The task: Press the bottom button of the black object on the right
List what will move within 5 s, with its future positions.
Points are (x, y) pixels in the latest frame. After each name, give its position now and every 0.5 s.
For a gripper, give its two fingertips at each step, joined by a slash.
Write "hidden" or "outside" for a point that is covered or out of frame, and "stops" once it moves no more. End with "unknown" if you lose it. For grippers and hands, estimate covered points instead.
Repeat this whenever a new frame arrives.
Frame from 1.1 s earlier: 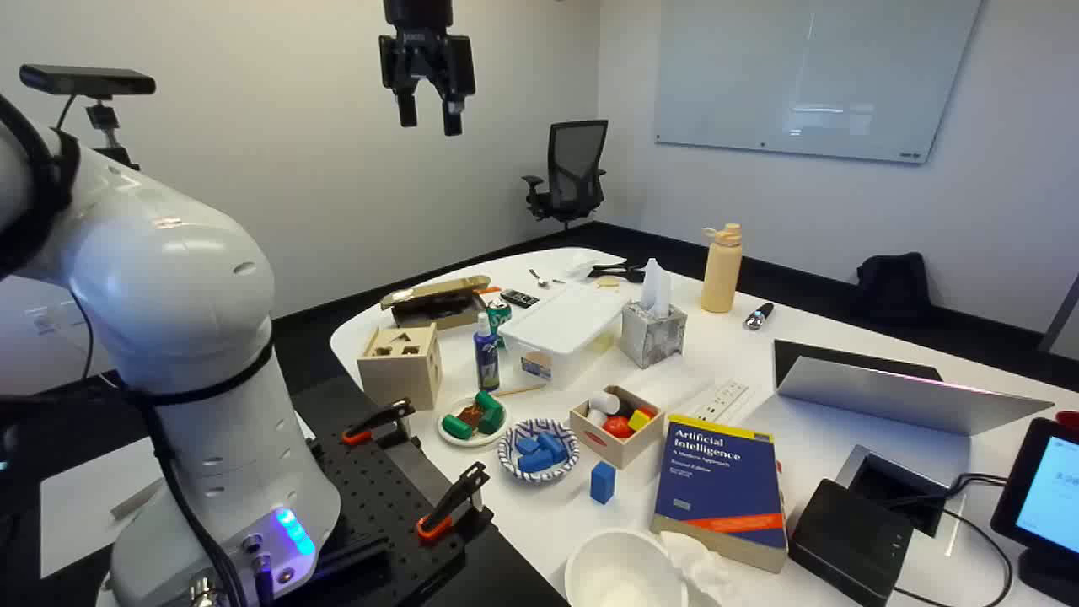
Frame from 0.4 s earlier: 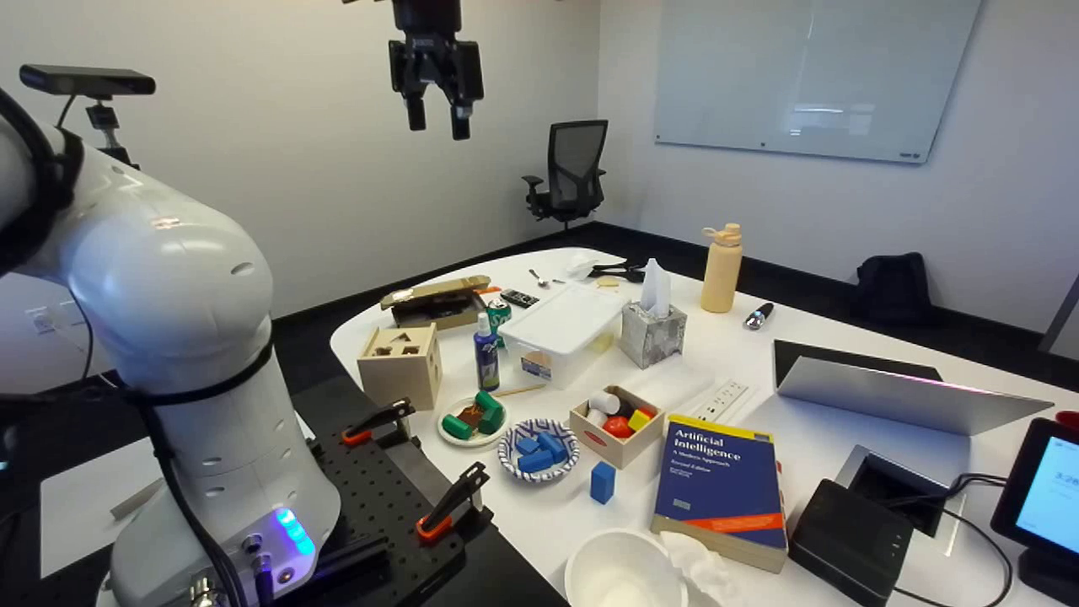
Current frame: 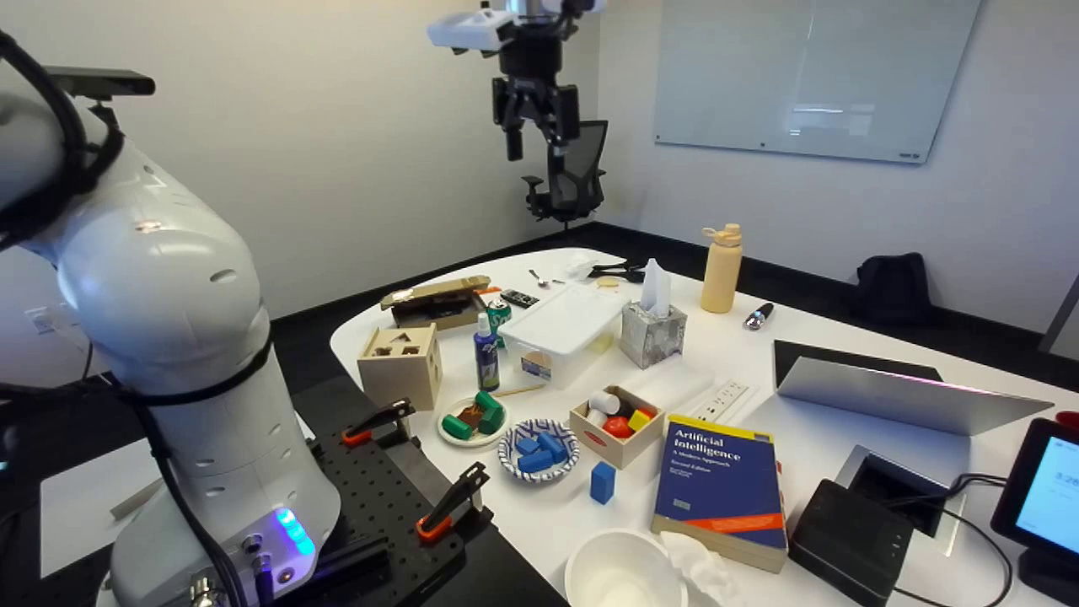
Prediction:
gripper: (553, 171)/(514, 158) (693, 236)/(655, 209) (801, 326)/(767, 286) (861, 446)/(835, 397) (850, 476)/(841, 453) (833, 484)/(833, 484) (817, 495)/(816, 494) (808, 499)/(808, 499) (813, 504)/(813, 504) stops

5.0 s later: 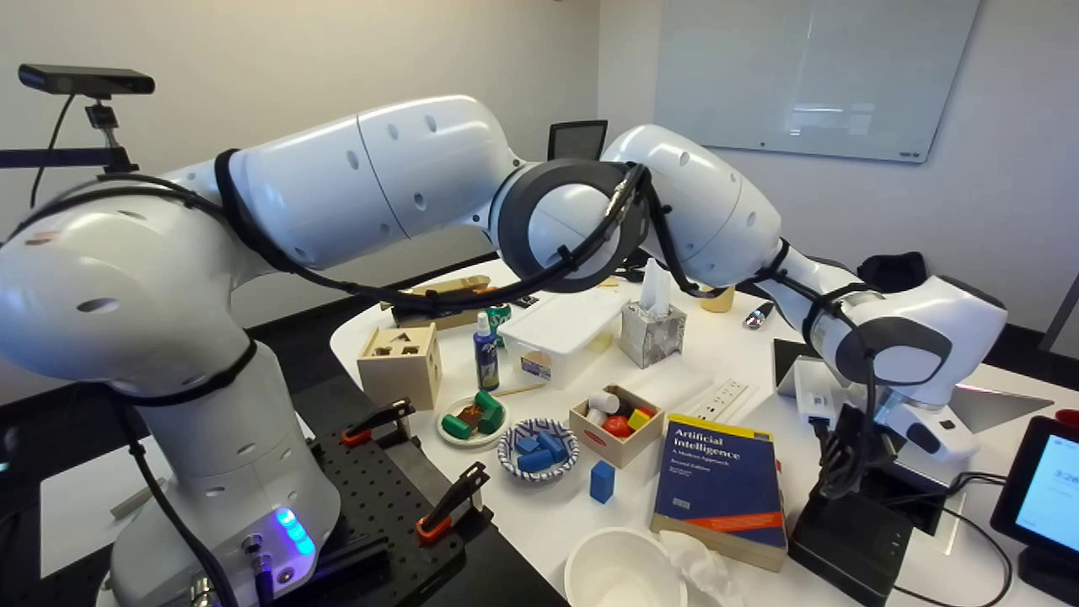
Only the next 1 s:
gripper: (817, 503)/(817, 502) (854, 441)/(851, 433) (834, 374)/(823, 345)

